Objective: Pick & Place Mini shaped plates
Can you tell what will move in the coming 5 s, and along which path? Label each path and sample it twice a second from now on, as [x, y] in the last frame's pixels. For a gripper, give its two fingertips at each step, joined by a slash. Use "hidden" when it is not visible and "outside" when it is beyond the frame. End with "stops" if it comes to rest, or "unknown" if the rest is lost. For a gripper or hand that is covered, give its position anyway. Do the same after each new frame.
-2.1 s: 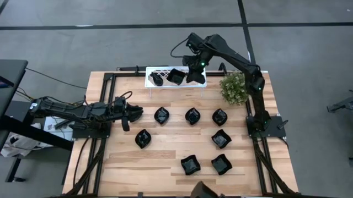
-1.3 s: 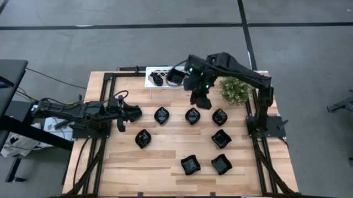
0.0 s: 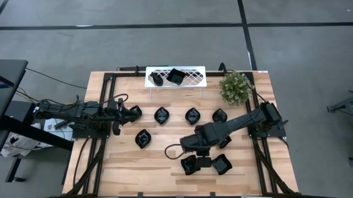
black square mini plate: [190, 164] [190, 164] [190, 164] [190, 164] [190, 164] [190, 164] [190, 165] [185, 147] [180, 125] [174, 103] [176, 76]
robot's right gripper: [200, 152]/[200, 149] [194, 156]/[193, 153] [193, 159]/[193, 154] [190, 159]/[190, 154] [189, 159]/[188, 154] [191, 162]/[190, 157] [191, 160]/[190, 159] [188, 157]/[188, 157] [180, 136]/[180, 136] [177, 95]/[177, 95] [179, 67]/[179, 67]

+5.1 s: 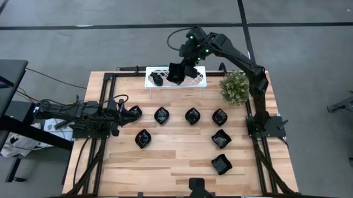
black square mini plate: [176, 71] [176, 70] [173, 67] [173, 65] [176, 68] [176, 71] [176, 74] stops
robot's right gripper: [179, 66]/[179, 66] [179, 67]/[179, 67] [177, 61]/[177, 61] [182, 63]/[182, 63] [182, 68]/[182, 68] [182, 70]/[182, 70] [182, 71]/[183, 70] [183, 71]/[184, 70] [191, 81]/[192, 79] [193, 100]/[194, 98] [199, 124]/[200, 122]

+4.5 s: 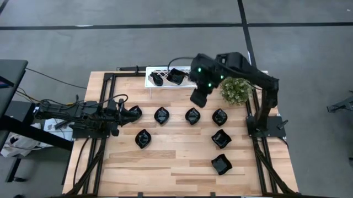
black square mini plate: [221, 139] [221, 139] [221, 139] [221, 139] [221, 139] [221, 139] [221, 139] [221, 139] [221, 137] [215, 139] [204, 133]
robot's right gripper: [193, 100]/[194, 98] [199, 124]/[200, 122] [217, 125]/[219, 123] [223, 128]/[224, 127] [223, 130]/[225, 129] [226, 134]/[229, 131] [224, 137]/[228, 134] [223, 137]/[226, 135] [224, 136]/[225, 135] [220, 137]/[220, 137] [208, 132]/[208, 132]

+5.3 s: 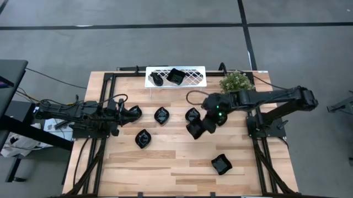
black square mini plate: [196, 129] [190, 102] [183, 80] [177, 68] [179, 69] [178, 71] [178, 72] [178, 74] [176, 78] stops
robot's right gripper: [200, 123]/[200, 123] [194, 93]/[194, 93] [186, 72]/[186, 72] [180, 64]/[180, 64] [181, 65]/[181, 65] [179, 69]/[179, 69] [180, 70]/[180, 70] [181, 70]/[181, 70] [181, 71]/[181, 69] [184, 71]/[184, 69] [186, 89]/[185, 87]

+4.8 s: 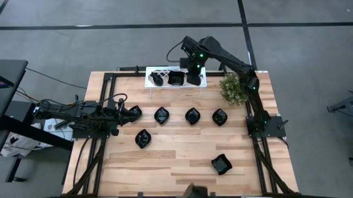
robot's right gripper: [186, 82]/[186, 81] [188, 101]/[188, 99] [205, 132]/[205, 130] [215, 150]/[216, 148] [224, 159]/[224, 157] [222, 156]/[224, 153] [229, 160]/[231, 156] [229, 162]/[232, 157] [225, 162]/[228, 158] [226, 164]/[228, 162] [225, 166]/[226, 165]

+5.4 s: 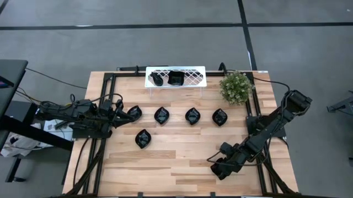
black square mini plate: [221, 169] [207, 157] [194, 144] [186, 110] [182, 83] [177, 70] stops
robot's right gripper: [224, 167]/[225, 166] [221, 166]/[221, 166] [199, 145]/[200, 145] [186, 103]/[186, 103] [189, 76]/[189, 76] [178, 65]/[178, 65] [180, 68]/[180, 68] [181, 69]/[181, 69] [181, 68]/[181, 68] [184, 72]/[184, 72] [182, 72]/[182, 72]

